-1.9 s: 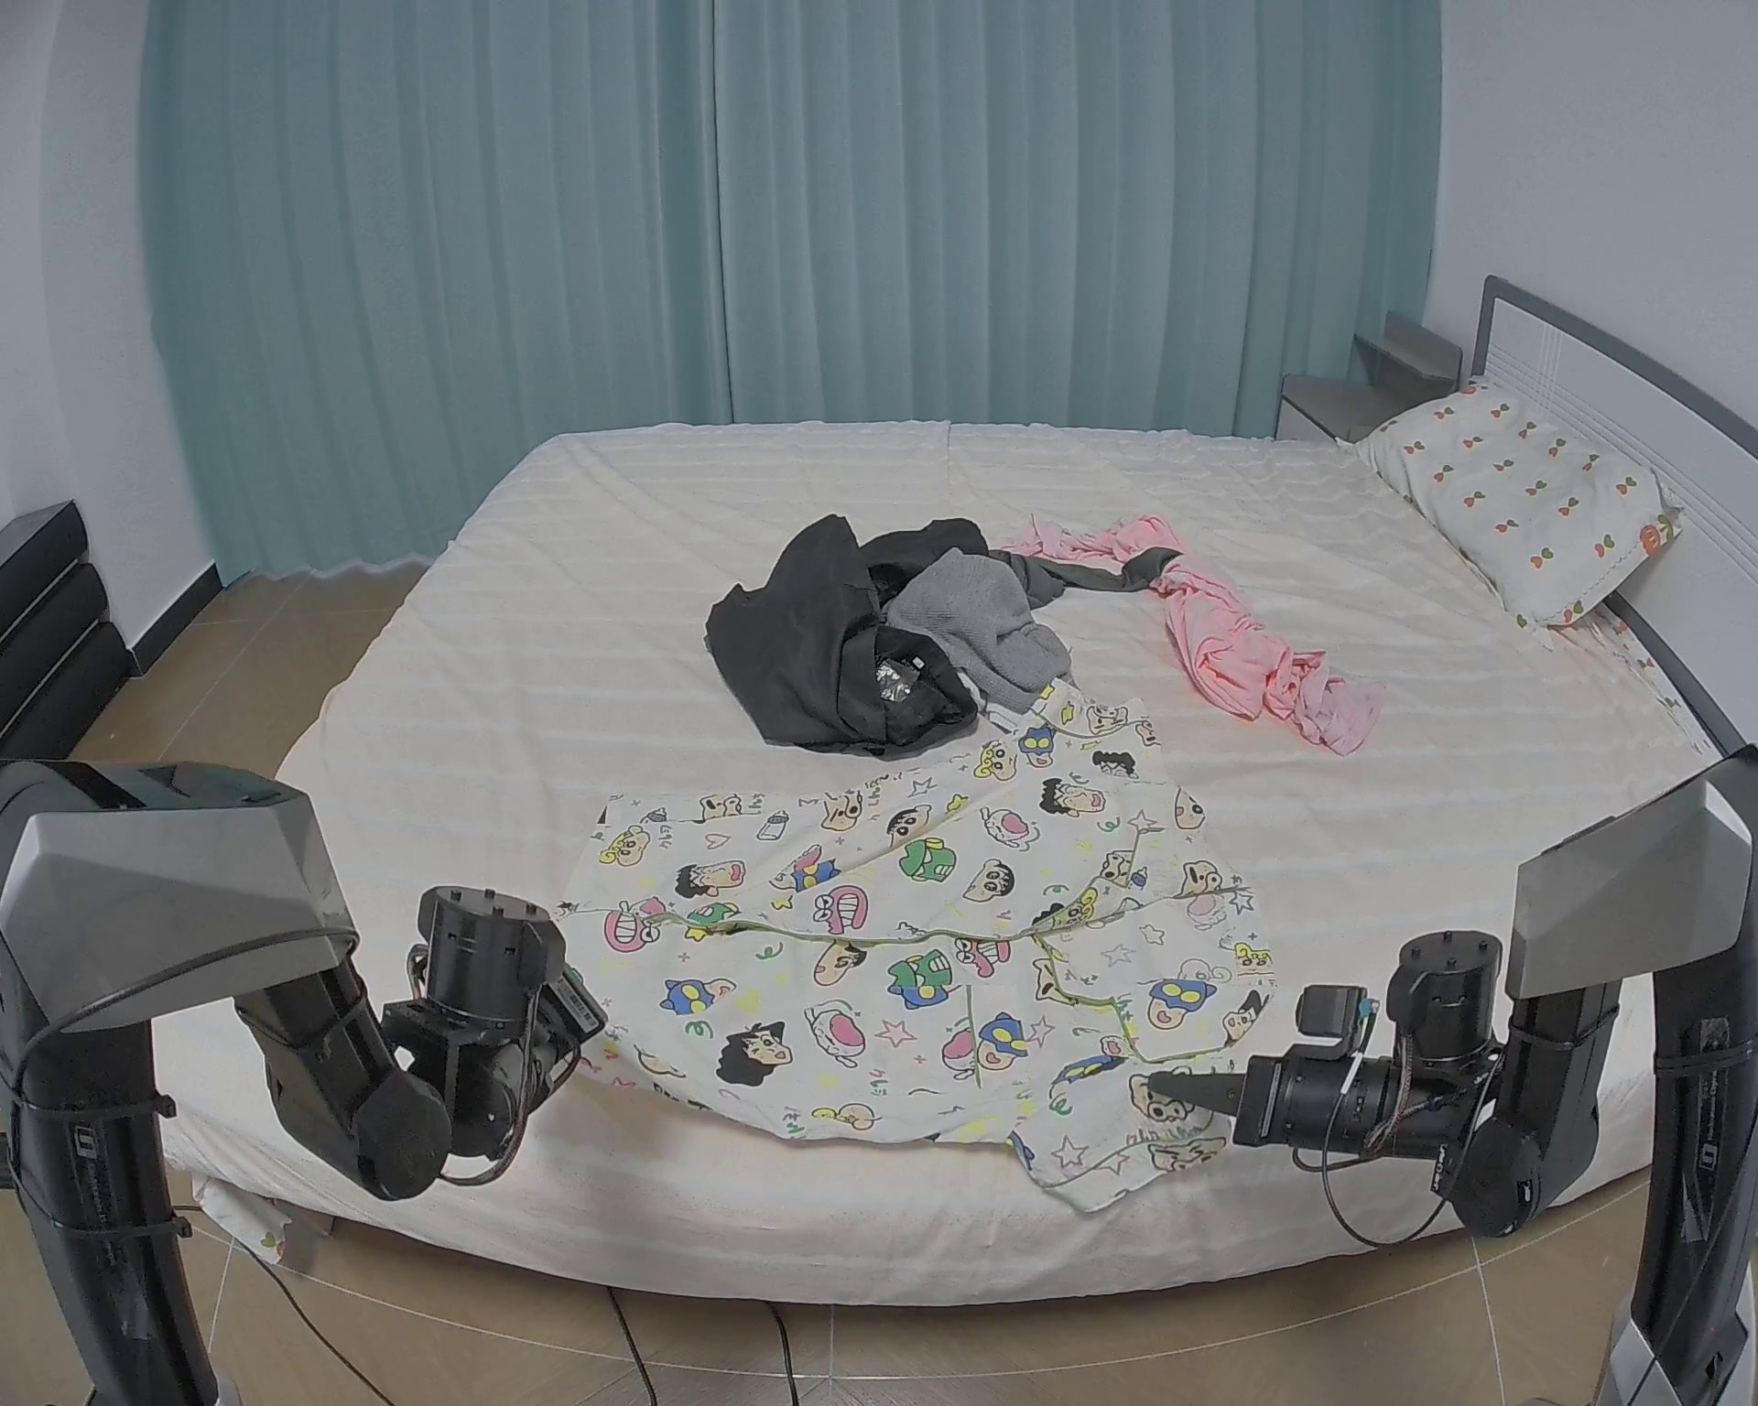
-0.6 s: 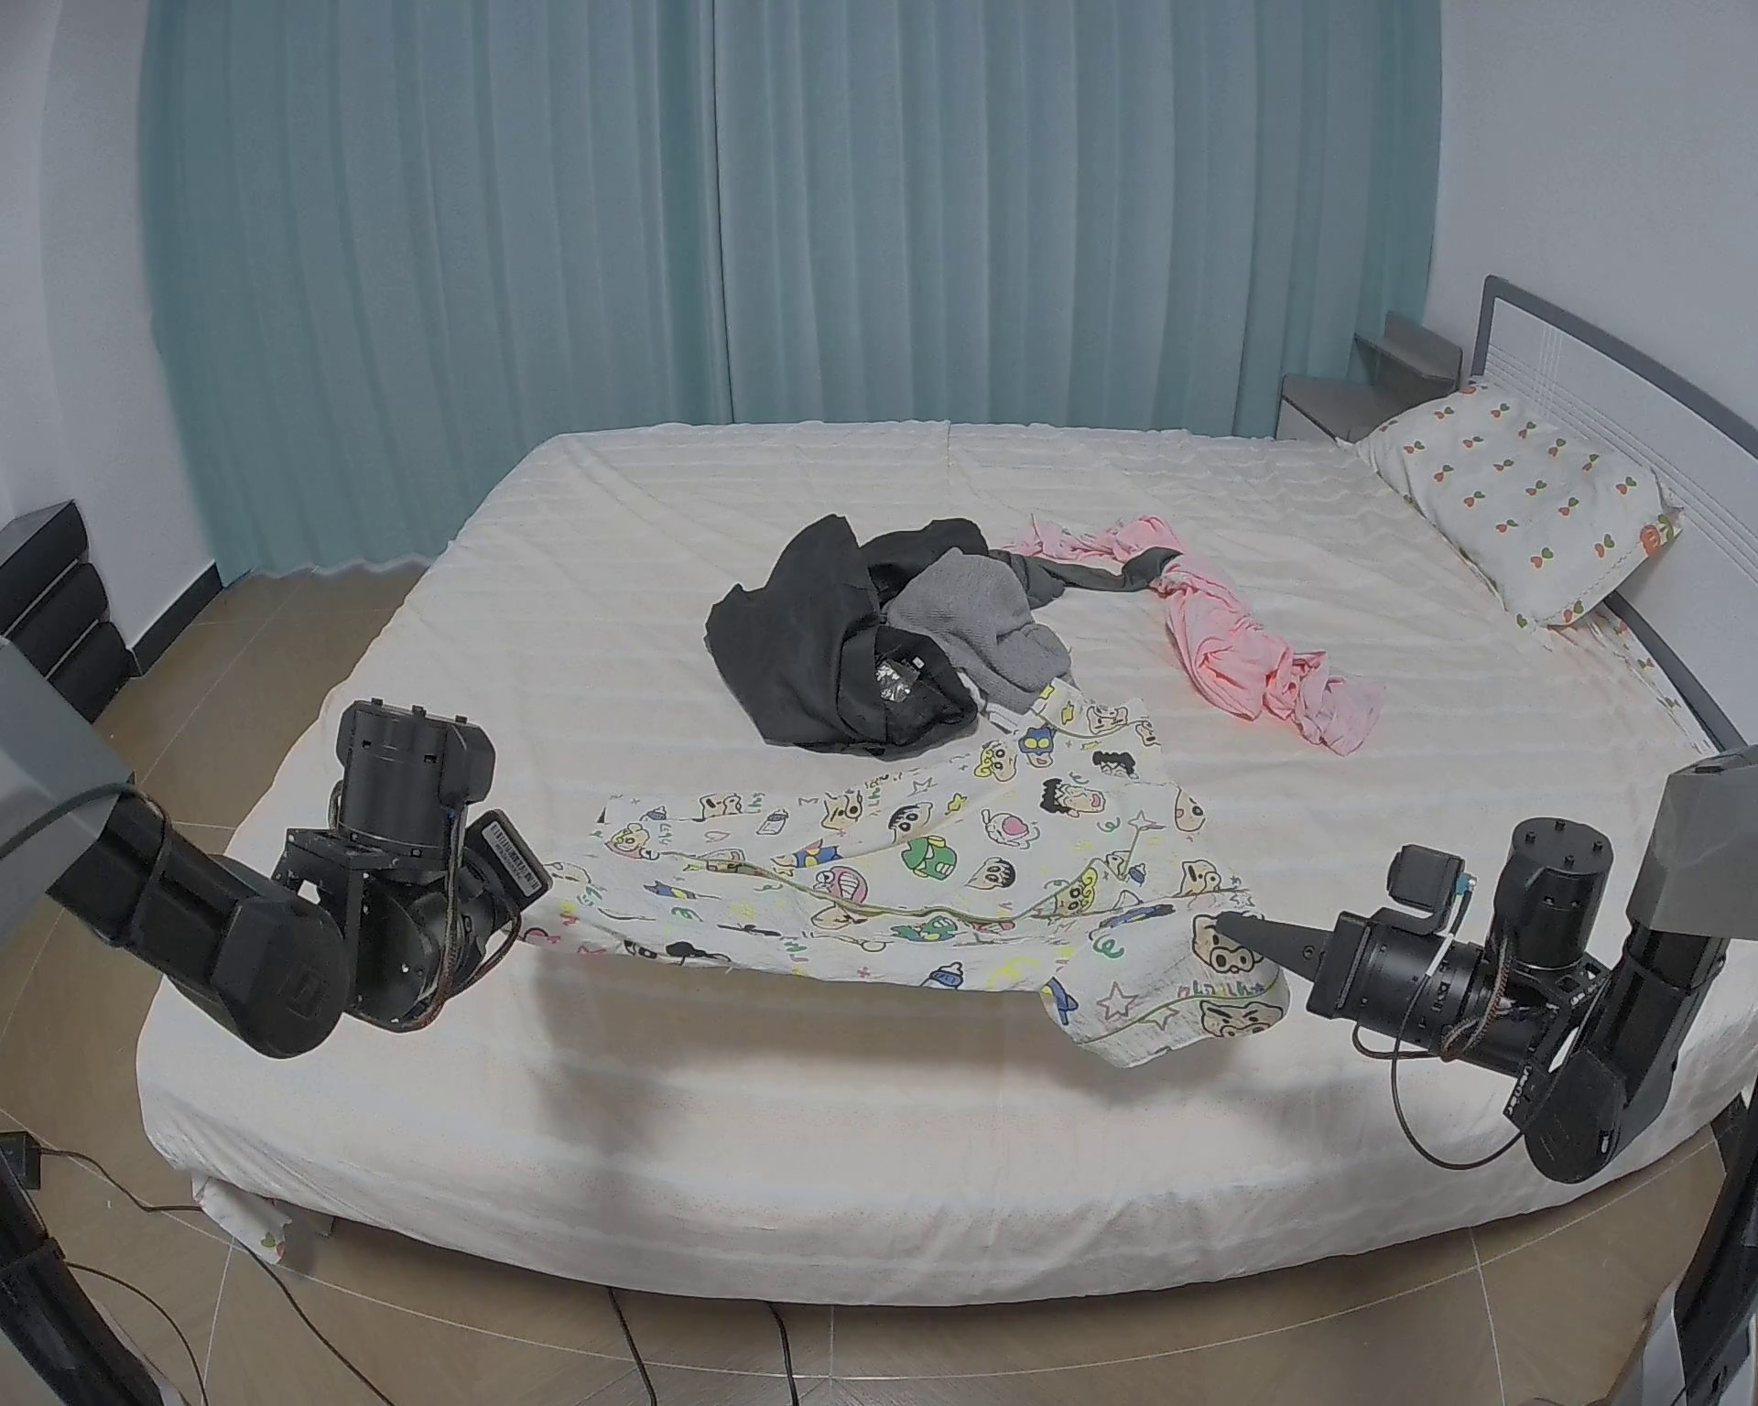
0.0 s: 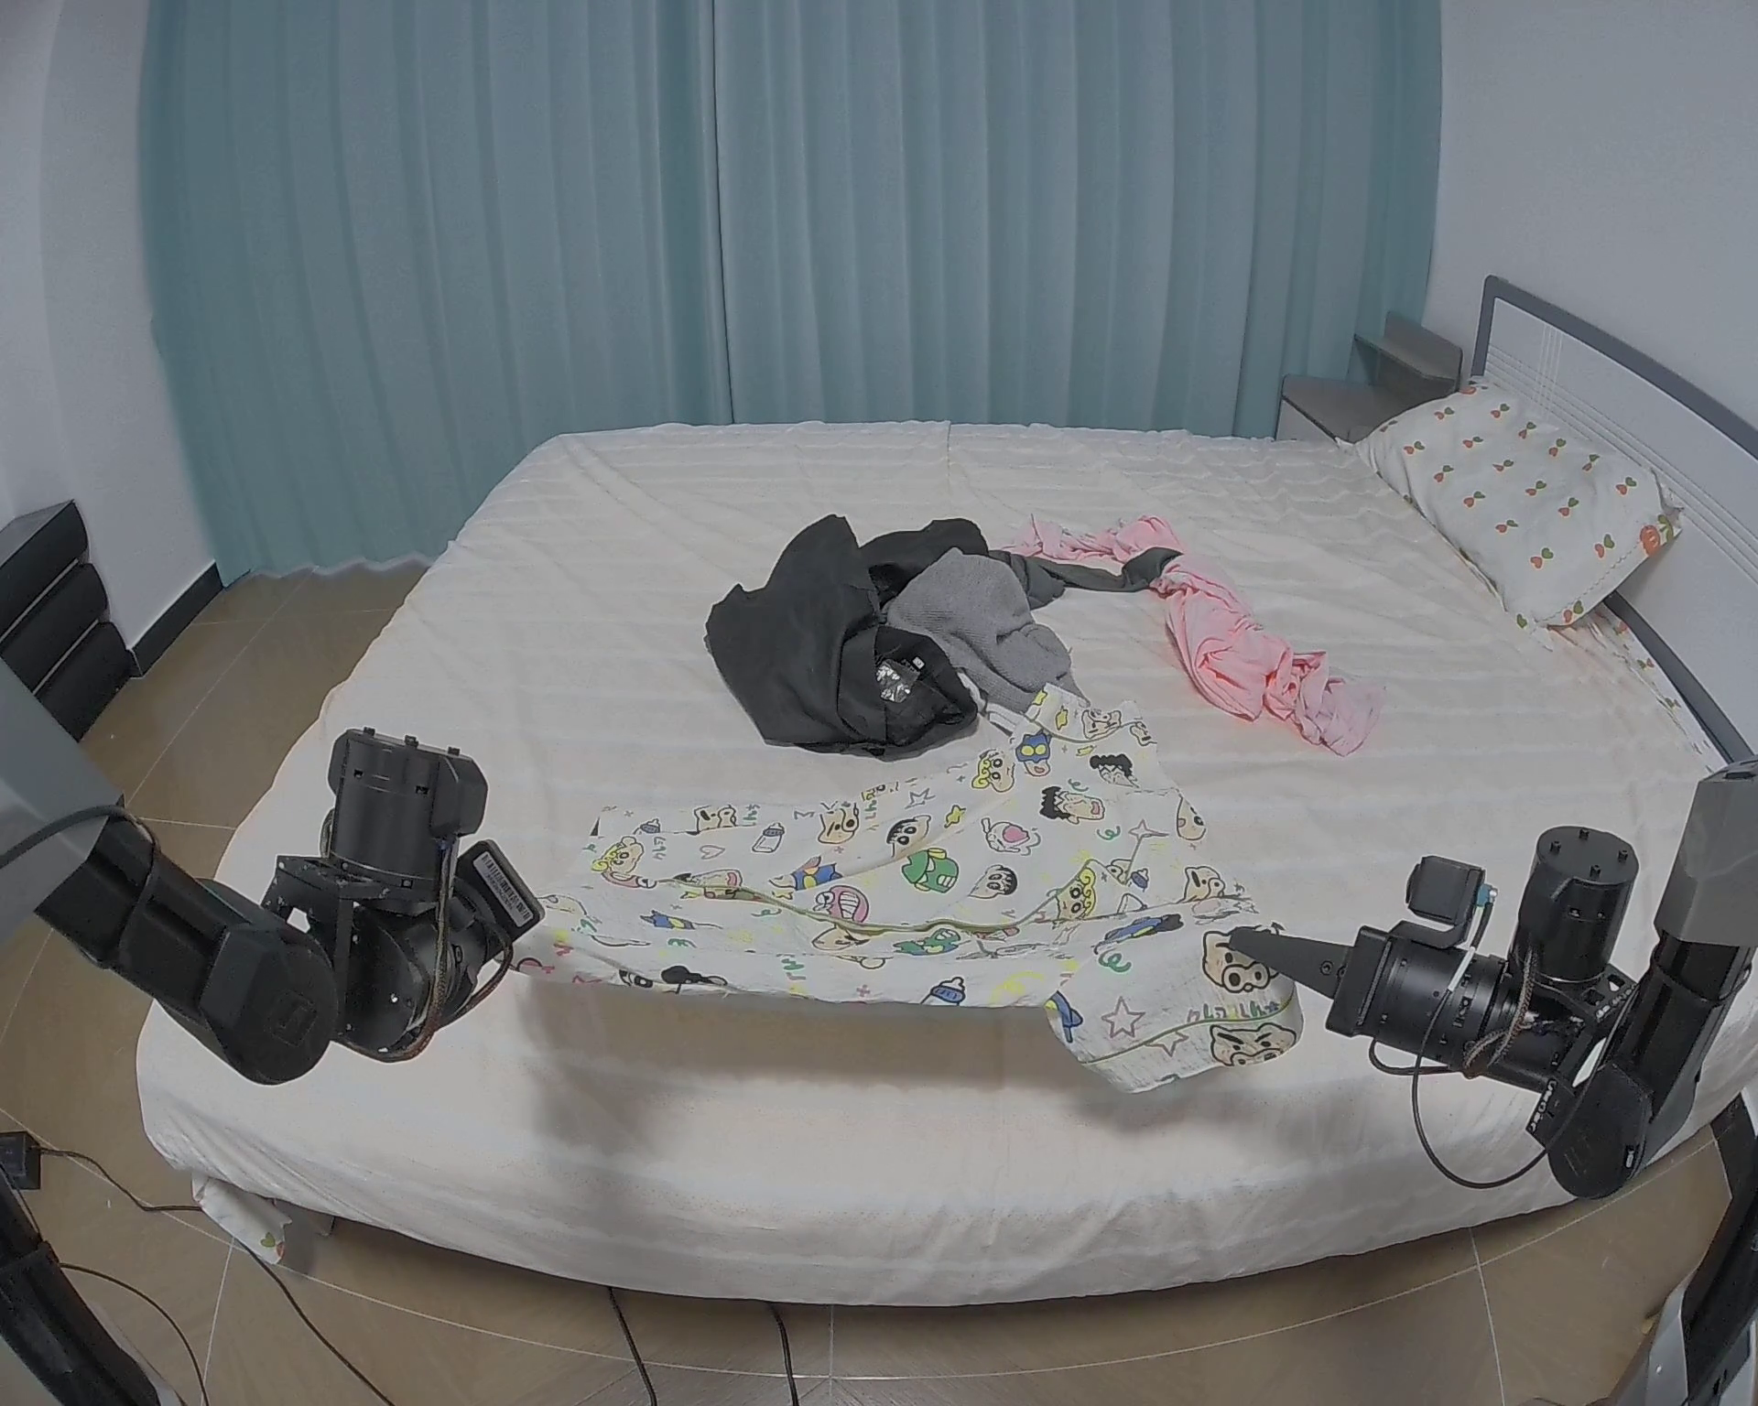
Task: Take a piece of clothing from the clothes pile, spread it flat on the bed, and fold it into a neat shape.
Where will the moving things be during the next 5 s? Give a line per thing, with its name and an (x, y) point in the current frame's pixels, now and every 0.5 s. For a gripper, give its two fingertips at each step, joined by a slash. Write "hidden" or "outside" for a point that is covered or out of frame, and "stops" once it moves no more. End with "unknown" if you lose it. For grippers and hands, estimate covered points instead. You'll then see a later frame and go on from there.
white cartoon-print shirt: (953, 893) (948, 887) (937, 889) (937, 889) (939, 895) (939, 895) (939, 904) (938, 948) (937, 992) (937, 1019) (937, 1019)
robot's left gripper: (480, 913)/(484, 910) (520, 867)/(524, 863) (558, 831)/(562, 828) (601, 825)/(604, 822) (577, 877)/(664, 811) (560, 881)/(639, 801) (541, 980)/(603, 859) (532, 1021)/(564, 869) (528, 1048)/(568, 902) (531, 1059)/(572, 916) (534, 1057)/(575, 915)
robot's right gripper: (1237, 932)/(1239, 933) (1211, 893)/(1214, 894) (1184, 858)/(1187, 859) (1180, 827)/(1183, 829) (1164, 861)/(1183, 872) (1200, 853)/(1261, 895) (1204, 854)/(1262, 923) (1147, 913)/(1208, 991) (1138, 1037)/(1212, 1105) (1141, 1027)/(1218, 1097) (1096, 1062)/(1177, 1135)

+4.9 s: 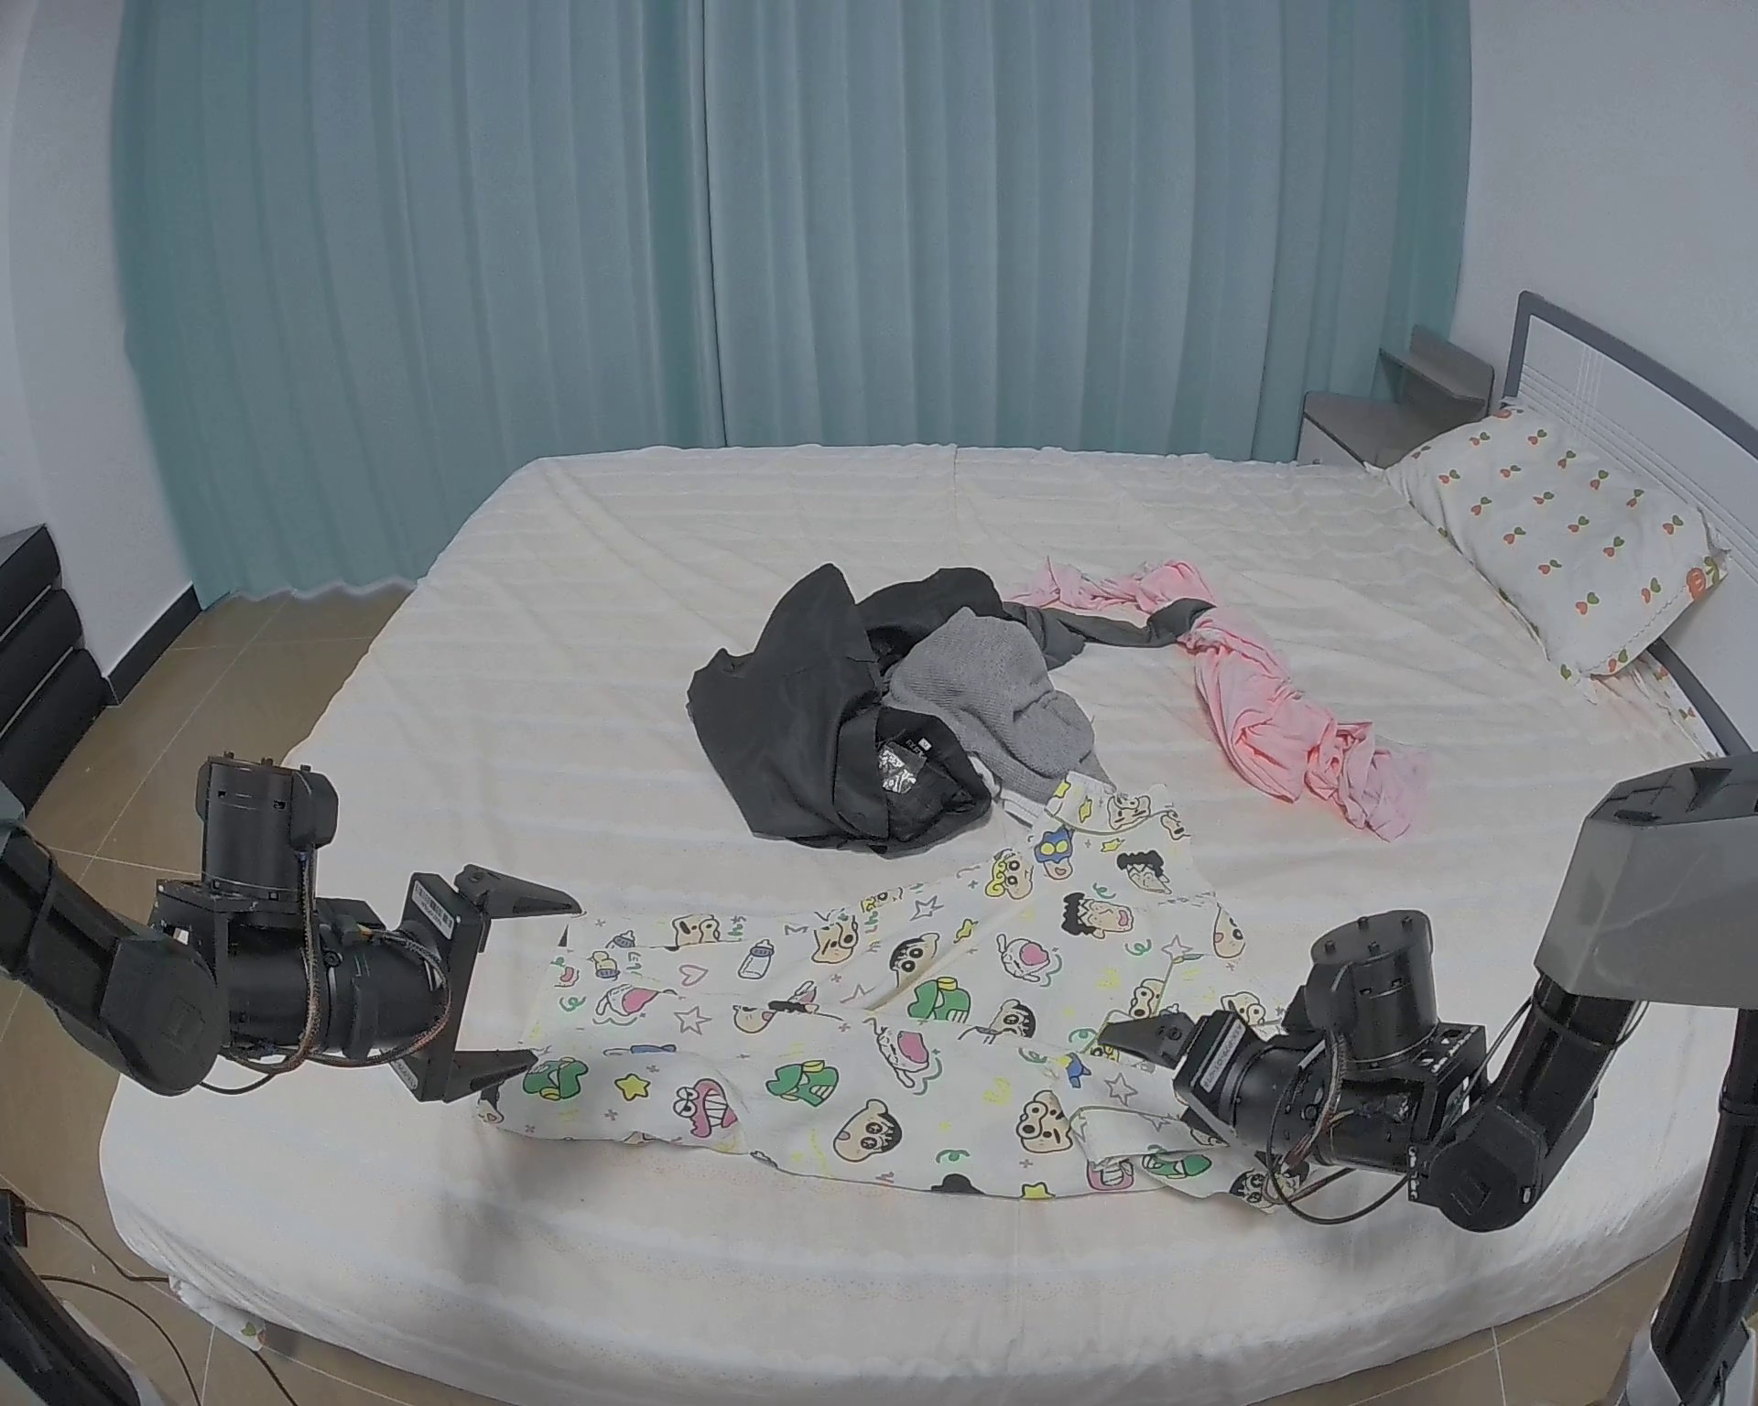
white cartoon-print shirt: (937, 1019) (937, 1019) (937, 1019) (937, 1021) (937, 1022) (938, 1022) (939, 1022) (939, 1024) (939, 1024) (939, 1041) (939, 1058)
robot's right gripper: (1103, 1046)/(1183, 1121) (1083, 1089)/(1169, 1159) (1092, 1126)/(1185, 1189) (1103, 1106)/(1193, 1167) (1155, 1112)/(1158, 1115) (1176, 1066)/(1180, 1070) (1150, 1136)/(1177, 1153) (1122, 1084)/(1223, 1152) (1123, 1073)/(1218, 1135) (1141, 1058)/(1226, 1123) (1135, 1073)/(1222, 1135)

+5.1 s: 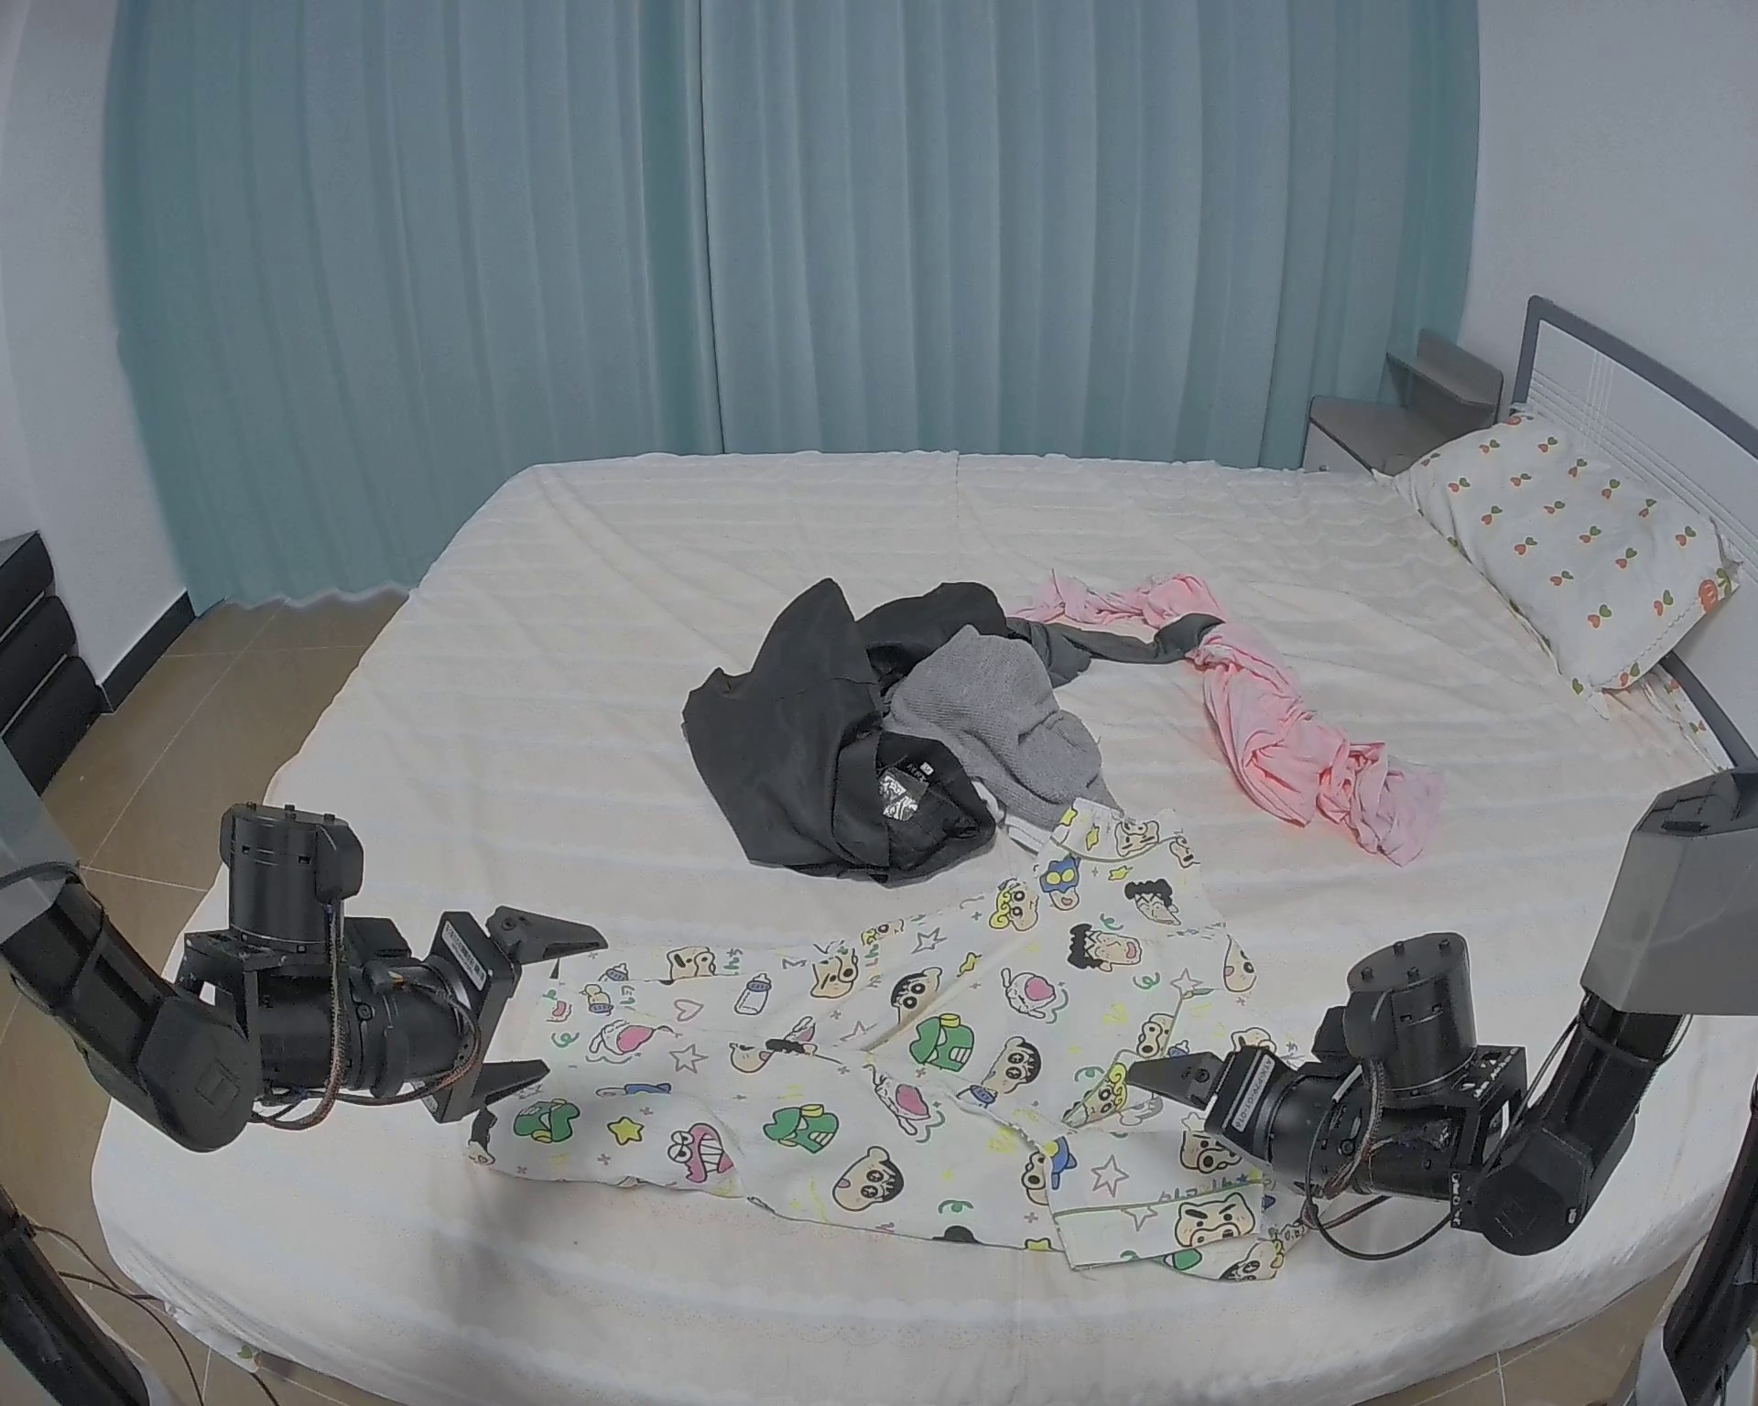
robot's left gripper: (537, 1067)/(596, 953) (445, 1080)/(541, 1062) (466, 1108)/(556, 1103) (511, 1132)/(548, 1133) (511, 1167)/(515, 1167) (490, 1189)/(506, 1192) (437, 1117)/(527, 1117) (512, 1043)/(607, 1038) (534, 1064)/(628, 1060) (568, 1073)/(573, 1073) (551, 1044)/(555, 1044)
robot's right gripper: (1135, 1073)/(1222, 1136) (1127, 1085)/(1215, 1143) (1123, 1099)/(1212, 1155) (1121, 1103)/(1211, 1159) (1120, 1110)/(1210, 1165) (1118, 1118)/(1208, 1172) stops

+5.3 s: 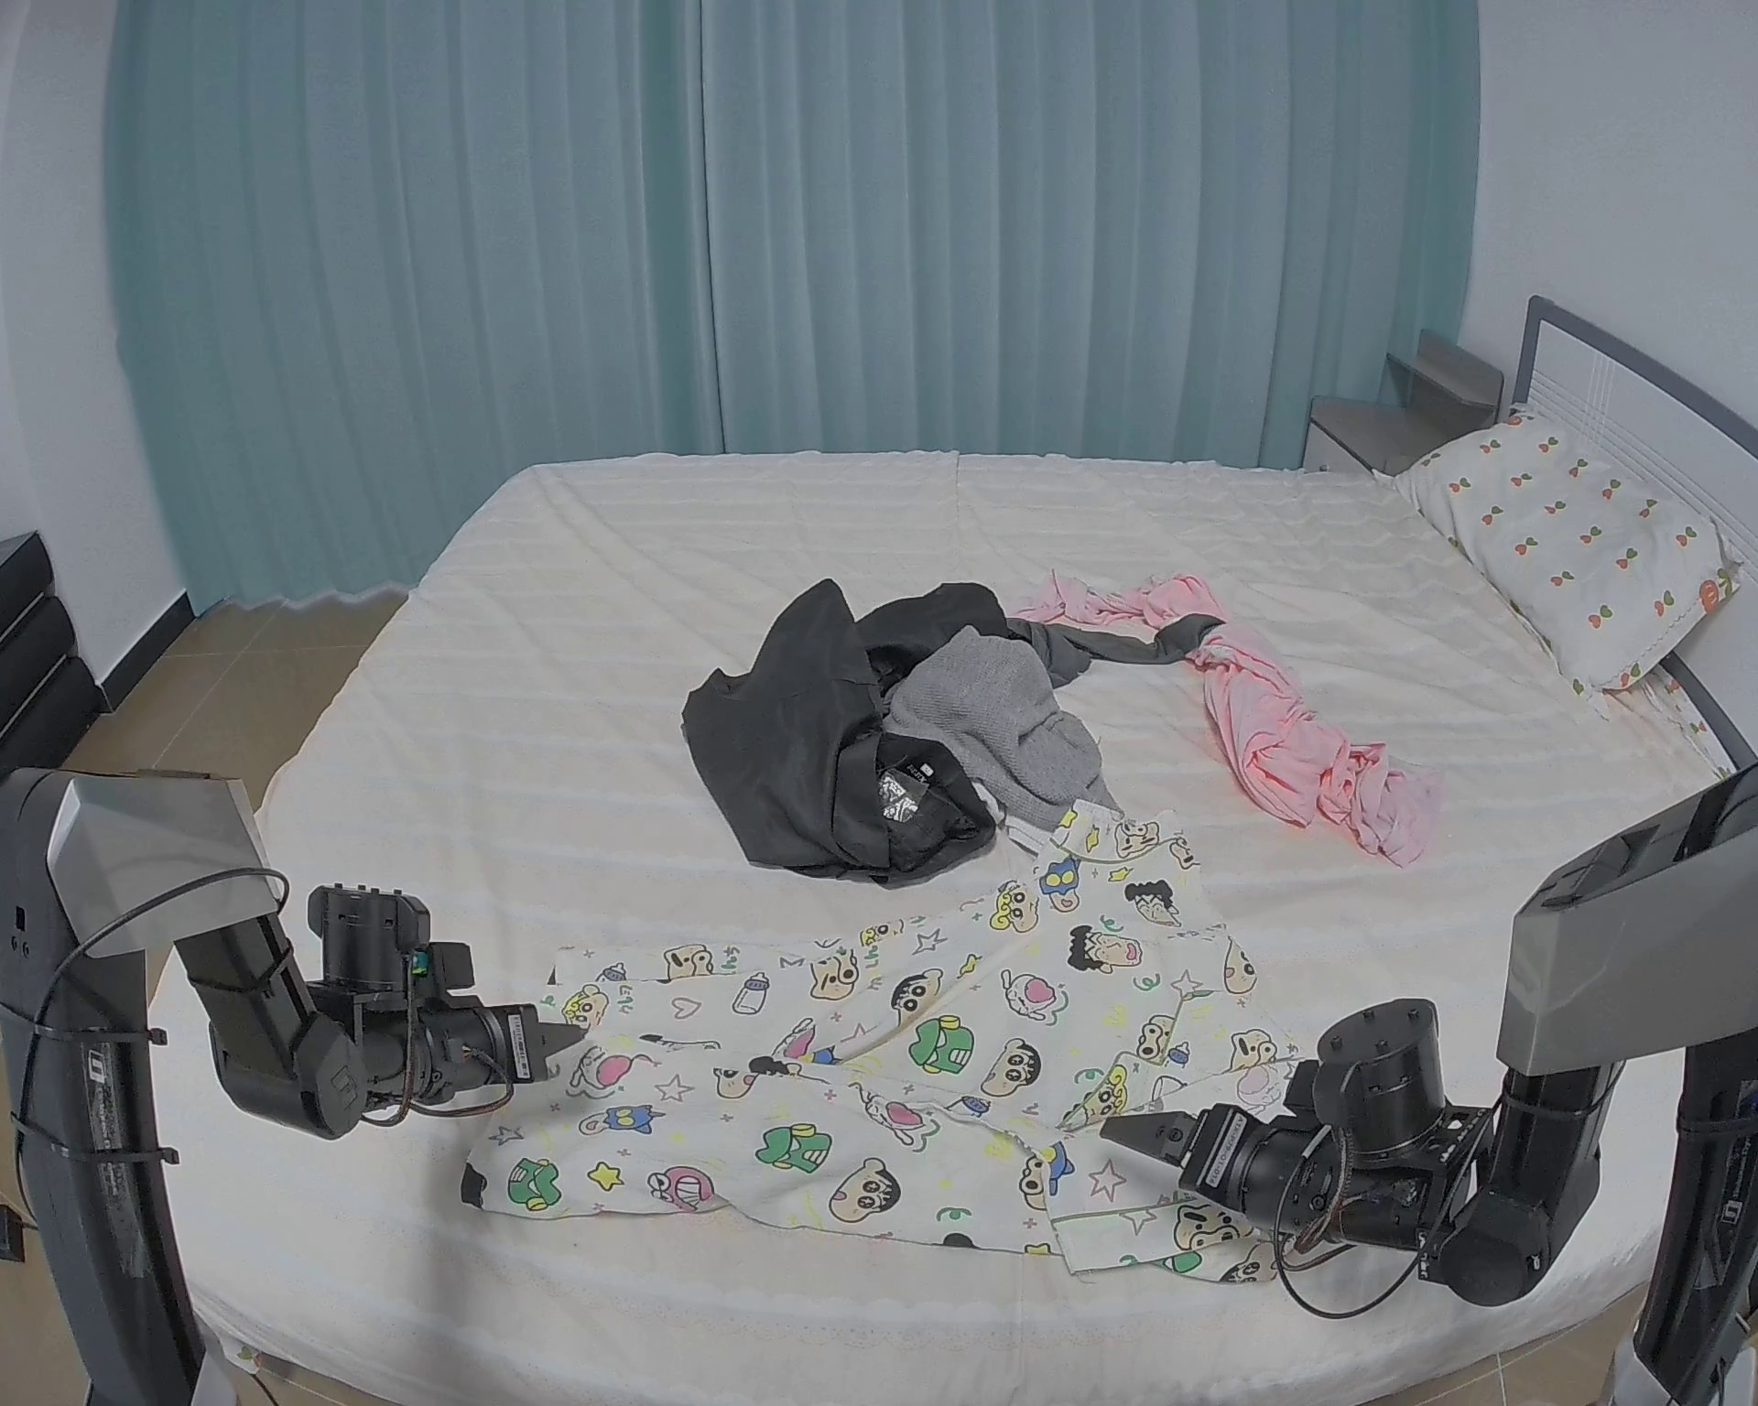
robot's left gripper: (527, 1037)/(586, 1033) (525, 1035)/(618, 1030) (569, 1042)/(580, 1041) (554, 1024)/(558, 1024) (504, 1013)/(508, 1013) (481, 1011)/(486, 1011) (480, 1011)/(485, 1011) (482, 1017)/(486, 1017) (468, 1041)/(473, 1042) (444, 1049)/(449, 1049) (424, 1127)/(429, 1128)
robot's right gripper: (1111, 1126)/(1199, 1177) (1110, 1129)/(1199, 1180) (1110, 1130)/(1199, 1180) (1110, 1129)/(1199, 1179) (1126, 1095)/(1210, 1149) (1194, 1088)/(1281, 1105) (1170, 1147)/(1247, 1143) (1194, 1144)/(1197, 1143) (1239, 1137)/(1241, 1136) (1262, 1118)/(1264, 1117) (1288, 1094)/(1289, 1092)

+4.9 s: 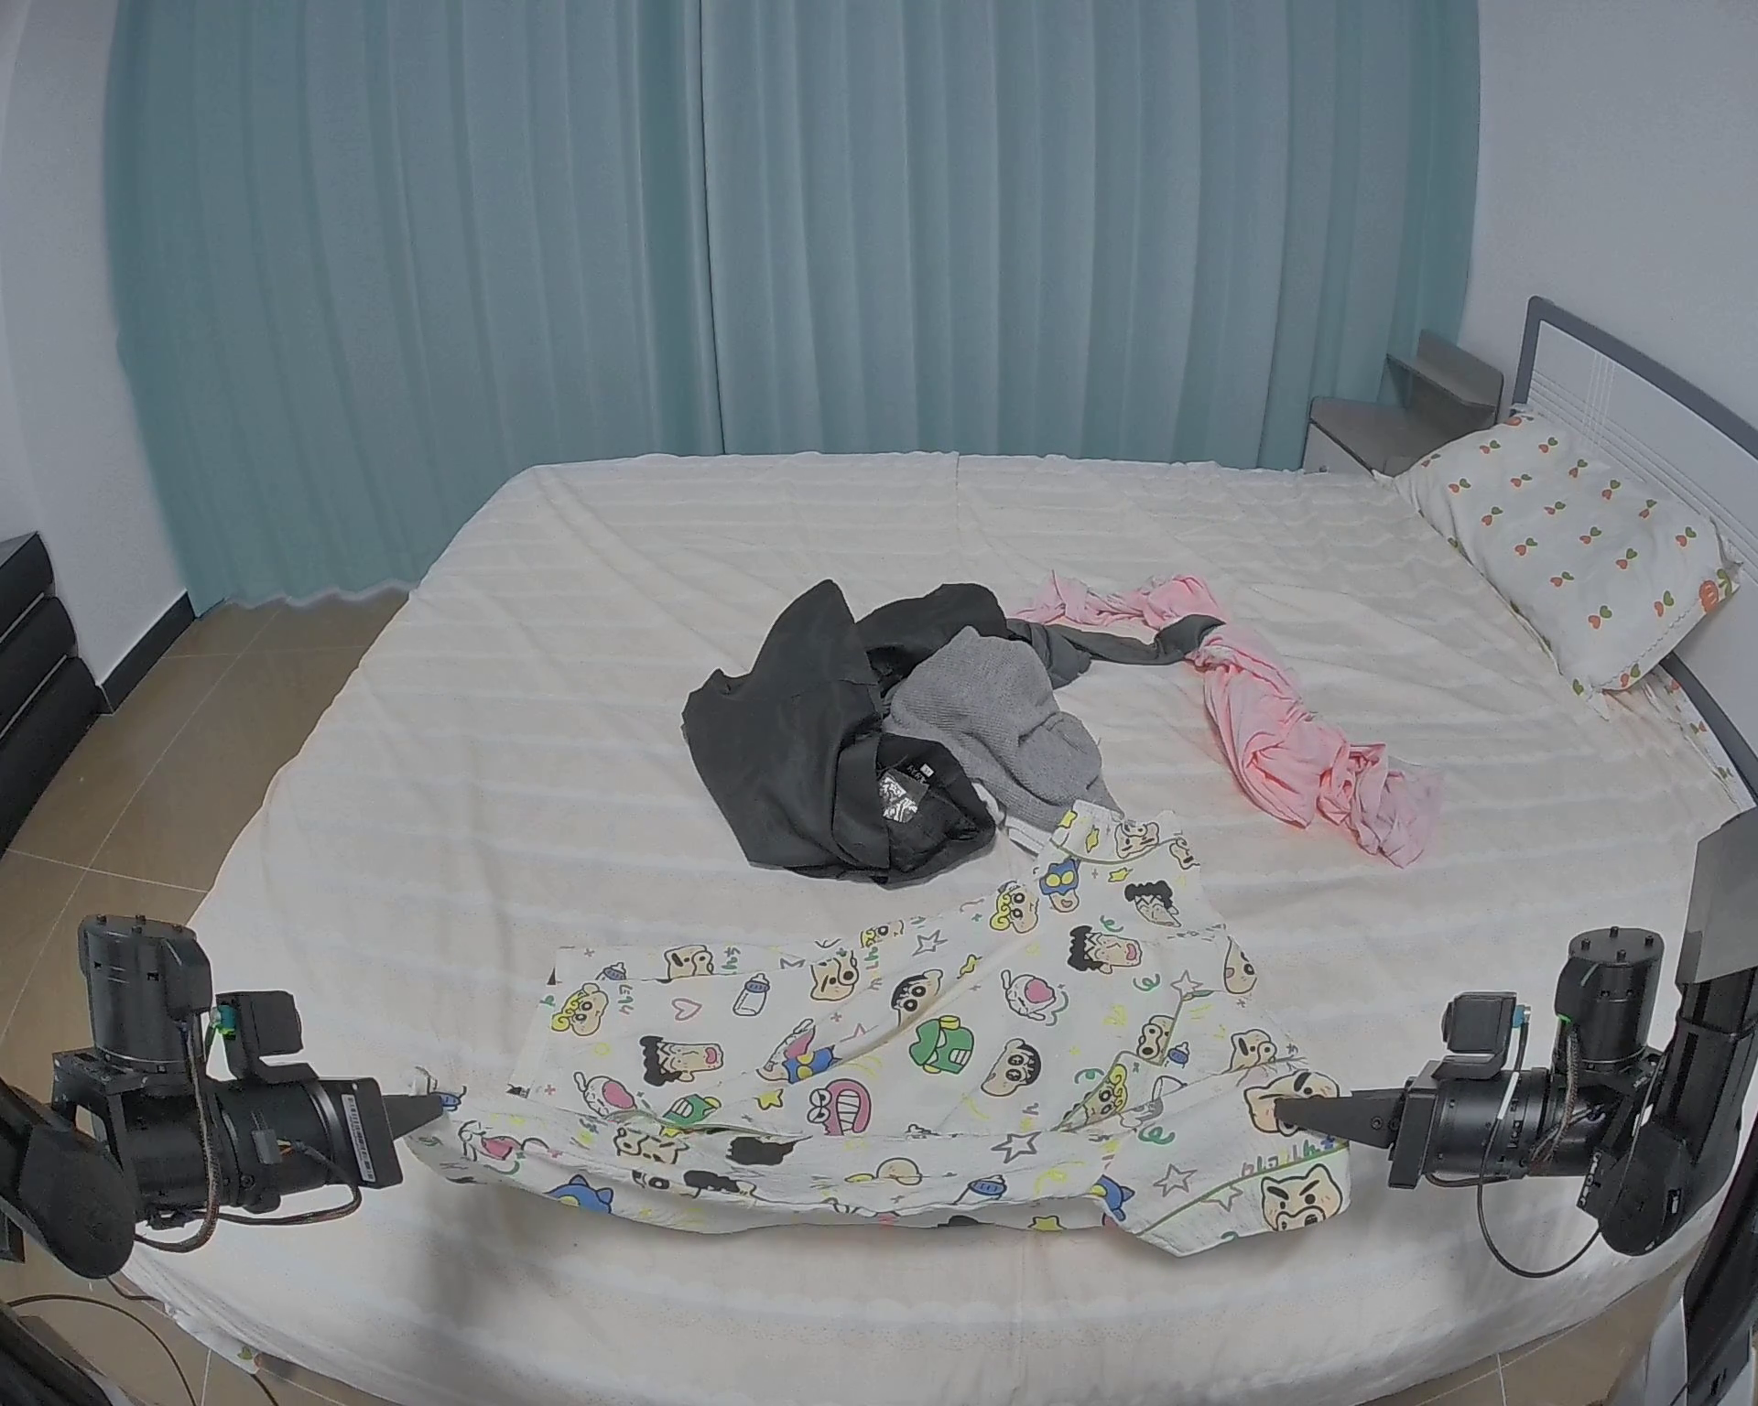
white cartoon-print shirt: (926, 1065) (919, 1070) (913, 1075) (913, 1078) (915, 1079) (915, 1079) (915, 1079) (915, 1079) (917, 1106) (920, 1140) (920, 1140)
robot's left gripper: (429, 1113)/(433, 1113) (419, 1193)/(425, 1194) (437, 1174)/(442, 1175) (464, 1117)/(469, 1116) (506, 1102)/(512, 1102) (520, 1102)/(526, 1102) (505, 1098)/(571, 1093) (478, 1057)/(584, 1026) (465, 1012)/(557, 946) (489, 1028)/(592, 999) (544, 1033)/(647, 1017)
robot's right gripper: (1283, 1101)/(1285, 1100) (1293, 1092)/(1295, 1090) (1291, 1090)/(1293, 1089) (1276, 1090)/(1278, 1088) (1258, 1116)/(1261, 1115) (1243, 1114)/(1245, 1113) (1211, 1118)/(1255, 1113) (1260, 1070)/(1316, 1074) (1287, 1054)/(1338, 1068) (1274, 1072)/(1326, 1084) (1257, 1093)/(1311, 1101)

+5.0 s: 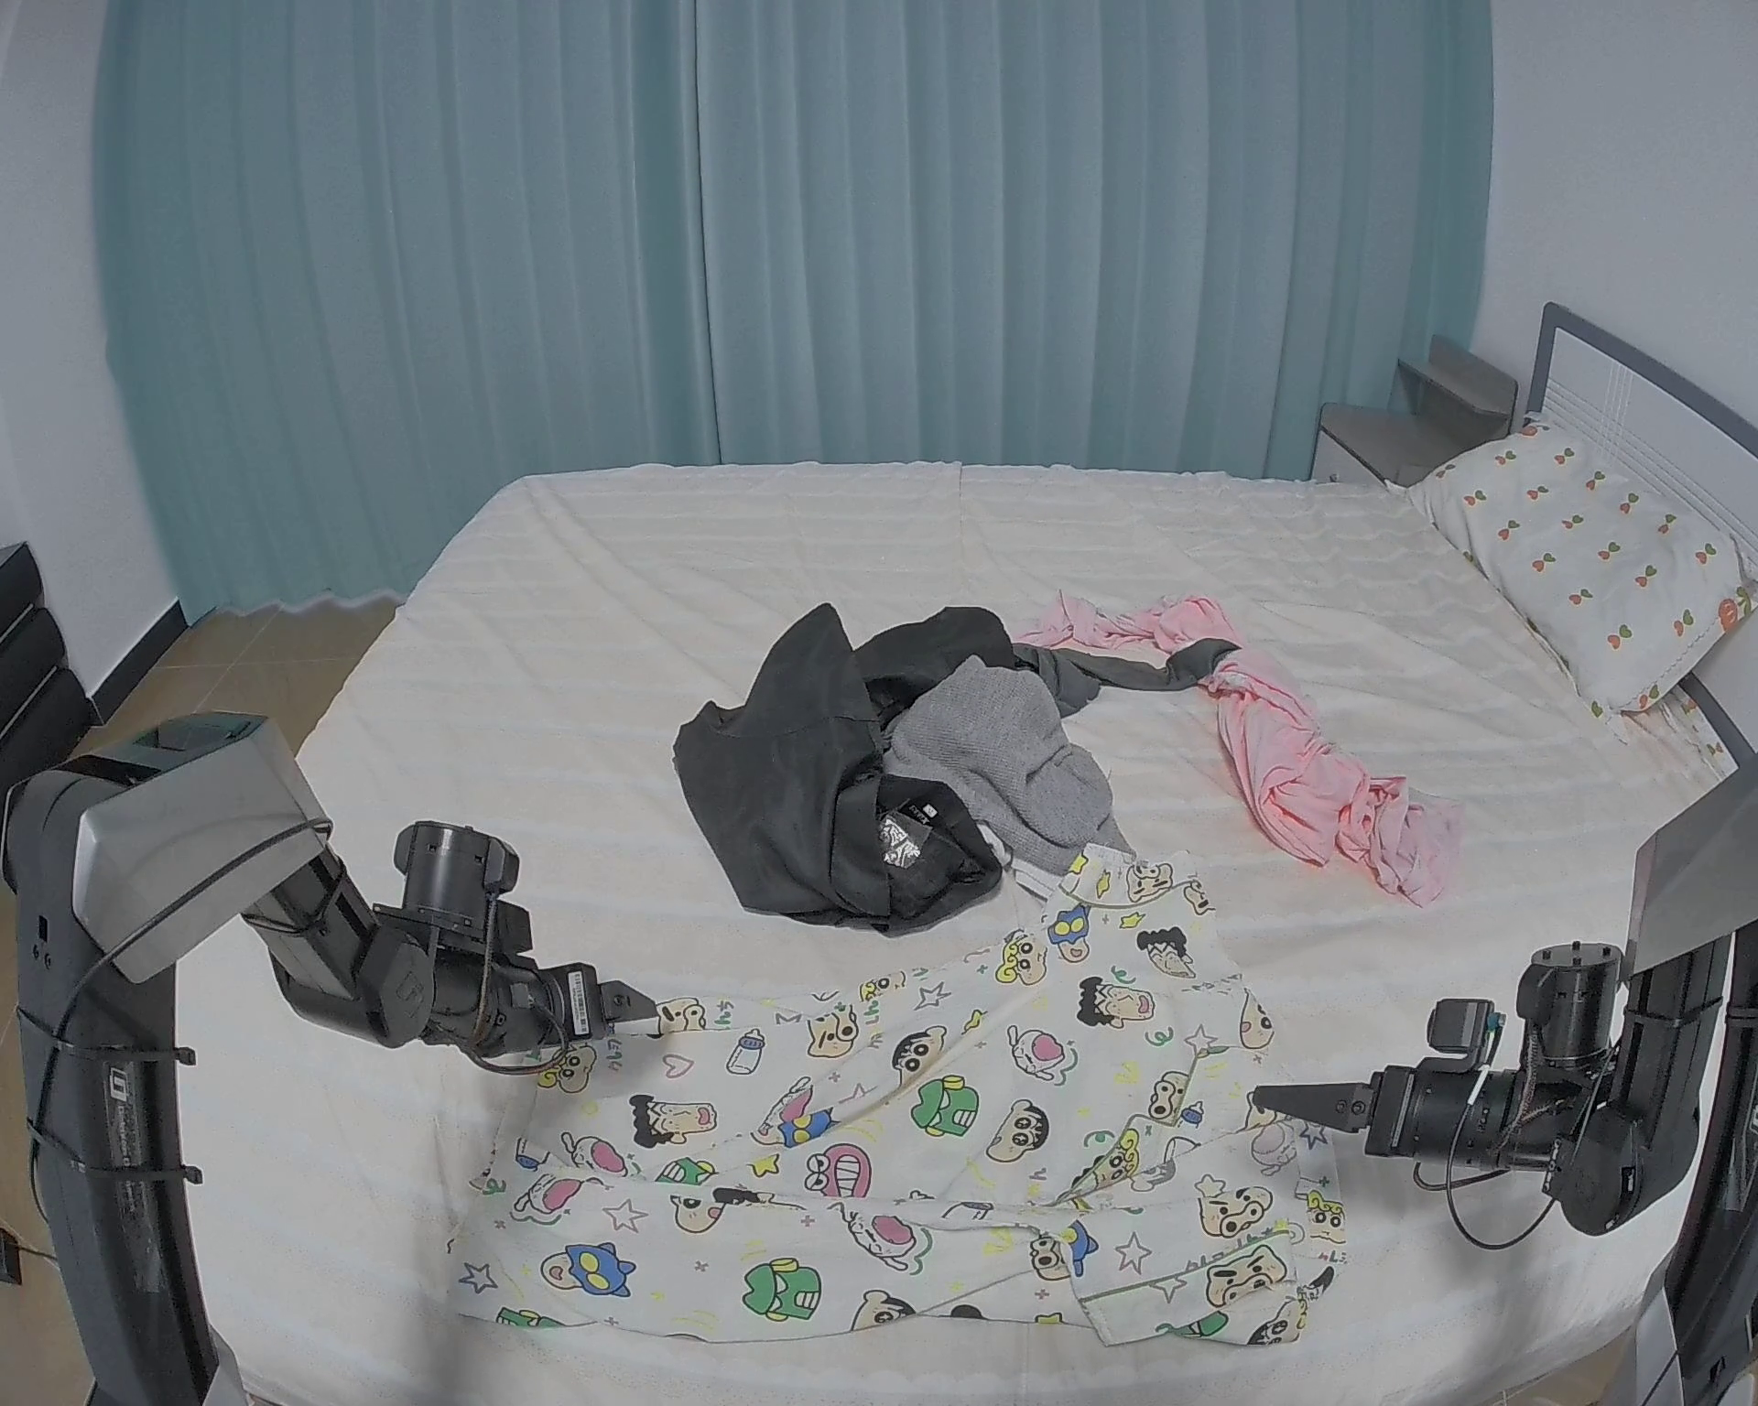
white cartoon-print shirt: (920, 1140) (920, 1140) (920, 1140) (917, 1138) (901, 1124) (892, 1109) (891, 1107) (893, 1107) (891, 1101) stops
robot's left gripper: (544, 1033)/(647, 1017) (540, 1049)/(643, 1038) (543, 1048)/(646, 1037) (580, 1031)/(584, 1030) (571, 933)/(575, 932) (559, 879)/(563, 877) (574, 871)/(578, 870) (574, 880)/(578, 878) (568, 872)/(572, 870) (557, 856)/(562, 854) (551, 866)/(555, 864)
robot's right gripper: (1257, 1093)/(1311, 1101) (1251, 1100)/(1306, 1107) (1247, 1106)/(1301, 1112) (1243, 1099)/(1298, 1105) (1231, 1001)/(1291, 1010) (1184, 910)/(1251, 935) (1140, 907)/(1215, 939) (1120, 925)/(1138, 933) (1149, 862)/(1151, 863) (1182, 853)/(1185, 854) (1192, 867)/(1194, 868)

